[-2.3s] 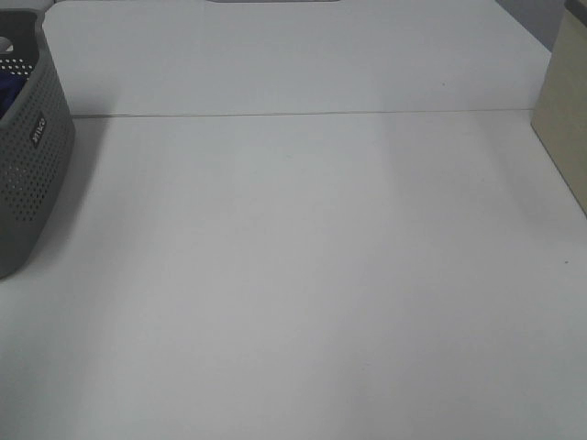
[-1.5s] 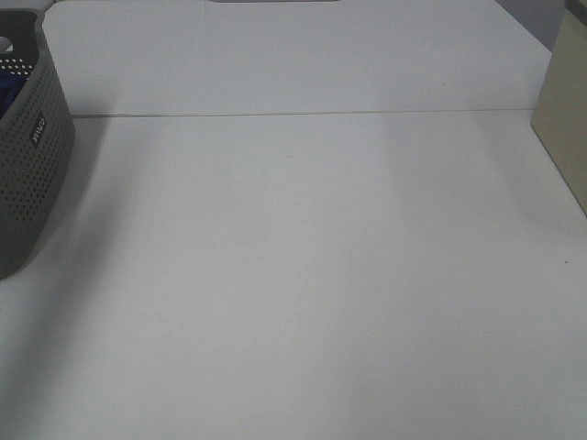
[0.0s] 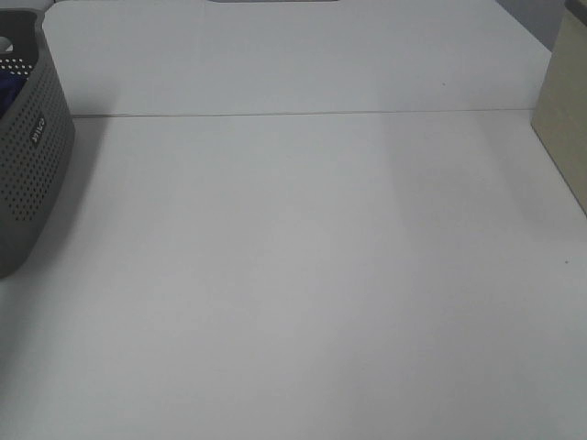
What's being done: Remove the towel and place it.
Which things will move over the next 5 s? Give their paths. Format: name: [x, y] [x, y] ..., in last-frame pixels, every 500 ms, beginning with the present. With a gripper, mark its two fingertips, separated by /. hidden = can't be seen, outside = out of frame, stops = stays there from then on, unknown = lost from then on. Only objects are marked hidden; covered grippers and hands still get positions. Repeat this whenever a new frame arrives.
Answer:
blue towel: [9, 90] [9, 90] [9, 90] [9, 90] [9, 90] [9, 90] [9, 90] [20, 75] [66, 53] [135, 59] [172, 73]
right gripper: outside outside outside outside outside outside outside [539, 222]/[578, 207] [486, 179]/[521, 148] [405, 118]/[428, 84] [328, 101]/[344, 76]

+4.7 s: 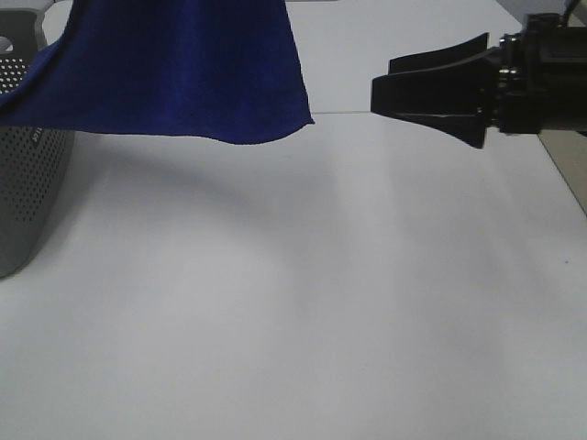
blue towel: [168, 71] [176, 75] [180, 78] [182, 80] [185, 81] [187, 81] [191, 85] [253, 64] [389, 112] [322, 116] [344, 102]
right gripper: [372, 95]/[390, 70] [290, 106]/[304, 82] [272, 112]/[293, 83] [267, 128]/[293, 96] [268, 112]/[292, 91] [275, 129]/[288, 118] [293, 143]/[299, 136] [436, 61]/[434, 52] outside outside outside

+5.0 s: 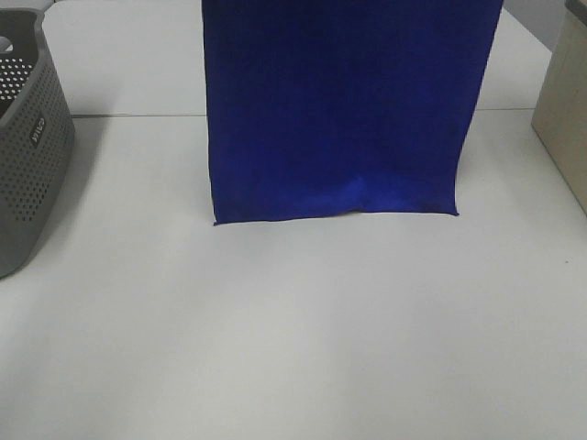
blue towel: [344, 102] [323, 81] [308, 67] [328, 63] [321, 76] [320, 82] [314, 108] [333, 185] [311, 292] [301, 318] [297, 321]
left gripper: outside outside outside outside outside outside [88, 64]/[94, 57] [85, 202]/[94, 193] outside outside outside
right gripper: outside outside outside outside outside outside [543, 62]/[537, 53] [569, 156]/[564, 144] [574, 345]/[567, 332] outside outside

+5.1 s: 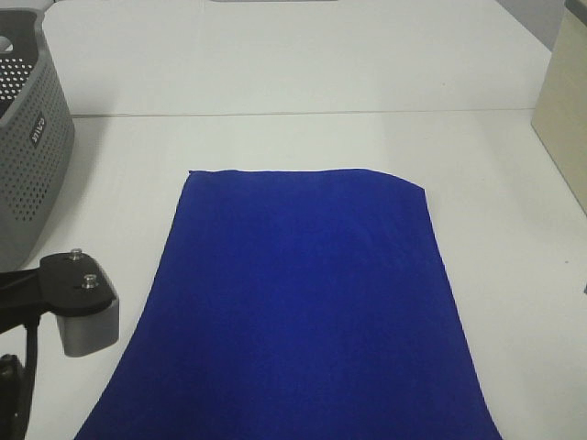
left gripper: outside outside outside outside outside [23, 193]/[84, 204] [52, 136]/[115, 137] [113, 152]/[166, 149] [133, 168]/[181, 161] [128, 184]/[172, 172] [136, 191]/[179, 179]
right gripper: outside outside outside outside [585, 353]/[554, 330] [575, 196]/[526, 173] [516, 117]/[474, 92] [486, 147]/[450, 127] [479, 165]/[445, 147] [482, 179]/[449, 162] [478, 190]/[446, 174]

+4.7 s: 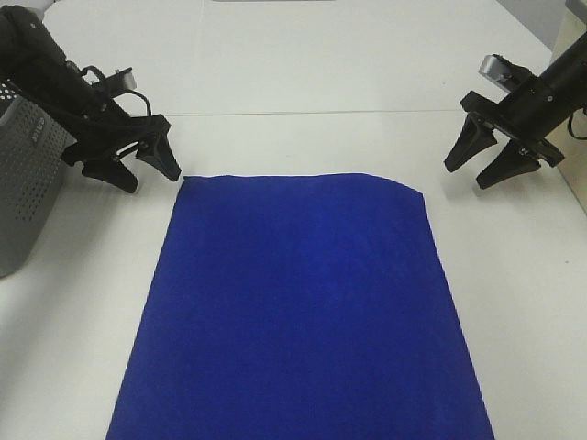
blue towel: [298, 321] [298, 321] [298, 321] [298, 321] [300, 322] [302, 323] [305, 319] [313, 291] [319, 273] stops
left gripper: [134, 191]/[177, 179] [138, 191]/[180, 179] [139, 191]/[181, 179] [145, 191]/[185, 179] [170, 192]/[200, 182] [201, 193]/[217, 186] [228, 186]/[233, 181] [230, 128]/[236, 120] [233, 85]/[242, 76] [244, 81]/[249, 74] [245, 102]/[249, 95]
right gripper: [480, 185]/[448, 169] [477, 195]/[444, 179] [476, 196]/[443, 181] [449, 198]/[418, 183] [425, 199]/[402, 188] [403, 201]/[390, 193] [383, 193]/[379, 189] [384, 131]/[379, 124] [386, 93]/[378, 80] [387, 84]/[376, 70] [385, 84]/[374, 73]

